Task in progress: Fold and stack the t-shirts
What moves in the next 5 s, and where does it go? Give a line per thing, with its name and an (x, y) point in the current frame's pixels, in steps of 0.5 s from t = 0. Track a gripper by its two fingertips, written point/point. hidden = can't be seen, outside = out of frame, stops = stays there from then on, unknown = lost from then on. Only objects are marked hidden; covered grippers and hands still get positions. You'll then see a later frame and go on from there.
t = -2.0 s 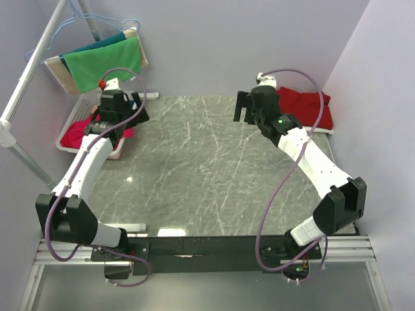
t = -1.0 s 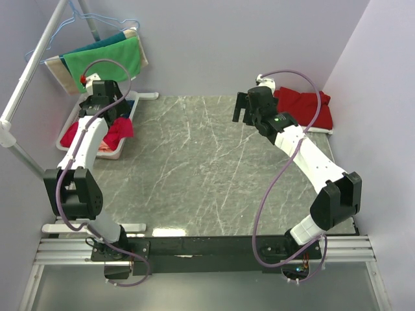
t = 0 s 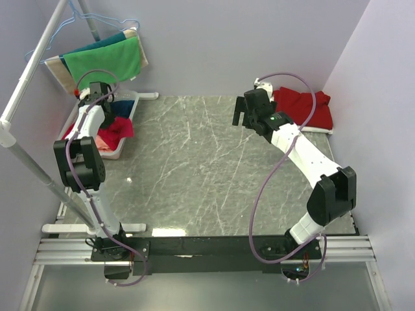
bright red t-shirt: (99, 132) (99, 128) (126, 107) (202, 115) (220, 146) (222, 161) (222, 163) (219, 156) (215, 148) (213, 146) (212, 143)
robot's left gripper: (107, 127)/(109, 127) (114, 116)/(114, 116) (158, 75)/(158, 75) (211, 58)/(211, 58) (202, 93)/(202, 93) (190, 132)/(190, 132) (171, 149)/(171, 149) (170, 111)/(170, 111) (184, 88)/(184, 88) (186, 86)/(186, 86) (182, 82)/(182, 82)
robot's right gripper: (239, 119)/(260, 121) (239, 120)/(261, 123) (263, 111)/(282, 120) (269, 115)/(286, 126) (269, 122)/(287, 133) (261, 129)/(279, 138) (240, 130)/(255, 134) (239, 152)/(243, 152) (234, 158)/(246, 158) (230, 157)/(241, 156) (232, 153)/(232, 153)

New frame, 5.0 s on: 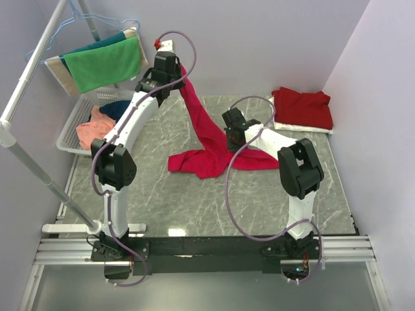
bright red t-shirt: (212, 143) (201, 109) (174, 103) (191, 139) (207, 170) (211, 175) (224, 181) (227, 182) stops
robot's left gripper: (181, 81)/(181, 81) (161, 48)/(161, 48) (110, 36)/(110, 36) (149, 13)/(149, 13) (201, 112)/(216, 109) (176, 102)/(194, 99) (162, 131)/(181, 128) (179, 162)/(192, 162) (177, 181)/(187, 181) stops
robot's right gripper: (233, 151)/(233, 151) (244, 113)/(244, 113) (239, 107)/(239, 107) (248, 105)/(248, 105) (260, 149)/(260, 149) (280, 167)/(280, 167) (300, 188)/(300, 188) (293, 180)/(304, 191) (289, 167)/(301, 177) (289, 163)/(301, 173) (289, 161)/(301, 171)

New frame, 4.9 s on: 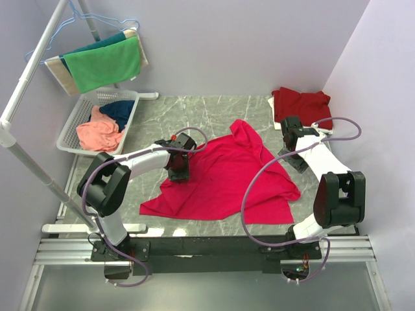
bright red t-shirt: (227, 182) (227, 182) (227, 182) (225, 181) (223, 181) (218, 182) (209, 185) (204, 188) stops
robot's left gripper: (180, 183)/(186, 183) (180, 183)/(187, 183) (175, 182)/(180, 182) (175, 174)/(175, 174) (154, 160)/(154, 160) (140, 166)/(140, 166) (121, 170)/(121, 170) (122, 171)/(122, 171) (129, 169)/(129, 169) (131, 169)/(131, 169) (134, 163)/(134, 163)
robot's right gripper: (289, 161)/(301, 171) (288, 160)/(300, 170) (287, 161)/(299, 170) (285, 161)/(296, 170) (272, 146)/(285, 153) (233, 125)/(246, 127) (233, 124)/(245, 127) (221, 133)/(231, 134) (216, 141)/(224, 141) (214, 148)/(214, 148) (240, 146)/(240, 146)

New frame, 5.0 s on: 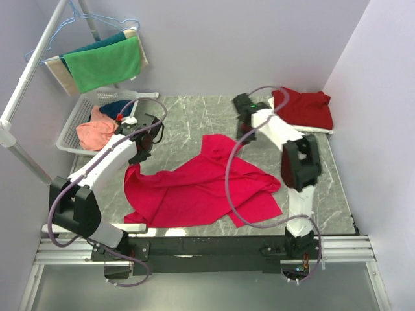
bright red t-shirt: (204, 189) (203, 190) (203, 190) (203, 190) (203, 190) (203, 190) (203, 184) (206, 163) (222, 156) (234, 155) (208, 163)
robot's left gripper: (134, 163)/(134, 163) (135, 159)/(135, 159) (134, 158)/(134, 158) (135, 156)/(135, 156) (136, 157)/(136, 157) (136, 157)/(136, 157) (137, 152)/(137, 152) (131, 88)/(131, 88) (125, 78)/(125, 78) (74, 97)/(74, 97) (146, 91)/(146, 91)
robot's right gripper: (243, 144)/(243, 144) (254, 152)/(254, 152) (251, 170)/(259, 172) (258, 161)/(264, 163) (260, 160)/(265, 162) (259, 159)/(261, 160) (264, 156)/(264, 156) (298, 78)/(298, 78) (320, 79)/(320, 79) (384, 111)/(384, 111) (304, 61)/(304, 61)

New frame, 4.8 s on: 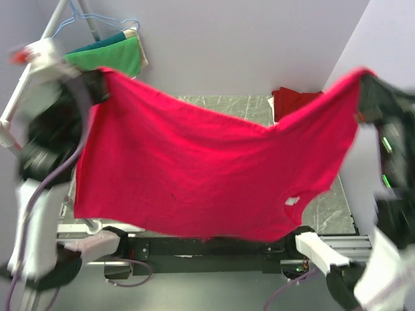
bright red t-shirt: (205, 165) (211, 161) (217, 159) (216, 160) (214, 162) (213, 165) (212, 168) (211, 170) stops
robot's left gripper: (106, 69)/(106, 69) (155, 122)/(155, 122) (160, 116)/(160, 116) (146, 114)/(146, 114) (140, 119)/(140, 119) (143, 116)/(143, 116) (139, 128)/(139, 128) (138, 136)/(138, 136) (138, 144)/(138, 144) (135, 147)/(139, 145) (132, 149)/(140, 145)
robot's right gripper: (363, 68)/(363, 68) (271, 98)/(271, 98) (262, 86)/(262, 86) (267, 97)/(267, 97) (273, 104)/(273, 104) (283, 109)/(283, 109) (284, 120)/(284, 120) (281, 139)/(281, 139) (280, 149)/(280, 149) (280, 153)/(283, 155) (279, 151)/(283, 155)

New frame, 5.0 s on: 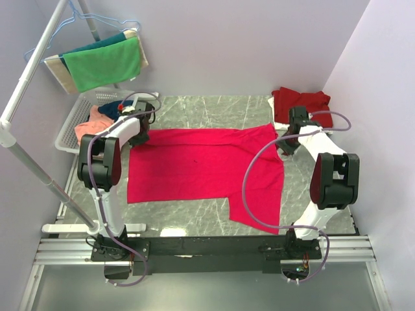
robot's left gripper: (133, 148)/(140, 145) (137, 133)/(140, 132) (140, 136)/(144, 134) (142, 141)/(148, 139) (144, 145)/(148, 144) stops
robot's right gripper: (278, 150)/(282, 153) (257, 144)/(260, 146) (252, 150)/(255, 151) (260, 156)/(262, 157) (266, 151)/(270, 153) (260, 138)/(266, 141) (257, 138)/(263, 140) (256, 145)/(258, 146) (255, 146)/(255, 146) (242, 166)/(243, 166) (238, 165)/(246, 167)

